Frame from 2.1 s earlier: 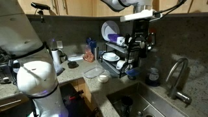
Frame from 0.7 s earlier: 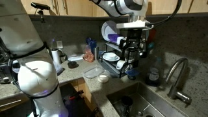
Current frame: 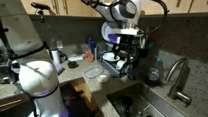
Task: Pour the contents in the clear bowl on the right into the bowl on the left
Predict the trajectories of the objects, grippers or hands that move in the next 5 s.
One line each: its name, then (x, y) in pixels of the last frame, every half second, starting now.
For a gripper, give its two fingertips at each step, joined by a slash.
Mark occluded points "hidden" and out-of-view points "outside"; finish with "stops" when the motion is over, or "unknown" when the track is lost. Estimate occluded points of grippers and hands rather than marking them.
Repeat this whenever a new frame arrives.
gripper: (129, 62)/(116, 59) (125, 63)/(113, 59) (125, 63)/(113, 60) (118, 66)/(107, 61) (111, 69)/(101, 64) (110, 70)/(100, 64) (108, 71)/(99, 65) (106, 72)/(97, 67) (105, 73)/(97, 68) (107, 78)/(100, 73) (109, 80)/(102, 75)

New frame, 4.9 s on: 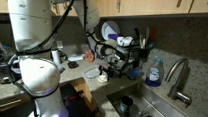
small clear plastic bowl: (104, 76) (104, 76) (104, 76) (103, 76) (105, 76) (104, 72) (101, 68) (99, 67) (98, 66) (98, 65) (96, 64)
white granular contents: (103, 78) (103, 78) (103, 78) (103, 78) (104, 78) (105, 74) (101, 71) (100, 69) (100, 69) (99, 68) (97, 67)
gripper: (108, 80)/(101, 75) (113, 78)/(106, 73) (112, 80)/(106, 76) (110, 81)/(107, 78) (109, 78)/(108, 78) (110, 72)/(109, 72) (105, 68)/(104, 68) (103, 65)/(103, 65) (103, 63)/(102, 63) (101, 61)/(101, 62) (100, 60)/(99, 60)

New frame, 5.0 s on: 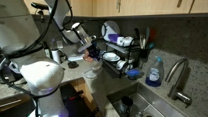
small clear plastic bowl: (96, 64) (95, 63) (95, 63) (95, 62) (95, 63) (96, 63) (96, 62) (97, 61) (98, 61) stops
white granular contents: (97, 67) (97, 66) (96, 65) (96, 64) (96, 65) (96, 64) (97, 63) (98, 63) (99, 62) stops

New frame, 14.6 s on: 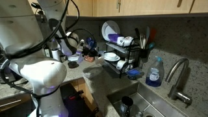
small clear plastic bowl: (99, 58) (98, 57) (97, 56) (97, 56) (97, 57) (97, 57) (97, 56) (98, 54) (98, 53) stops
white granular contents: (100, 60) (99, 59) (97, 58) (97, 59) (97, 59) (97, 59) (97, 60) (97, 61) (95, 66) (93, 71) (93, 73)
gripper: (100, 56)/(100, 56) (97, 54)/(97, 54) (96, 54)/(96, 54) (96, 54)/(96, 54) (96, 55)/(95, 55) (96, 55)/(96, 55) (96, 54)/(96, 54) (96, 52)/(96, 52) (96, 50)/(96, 51) stops

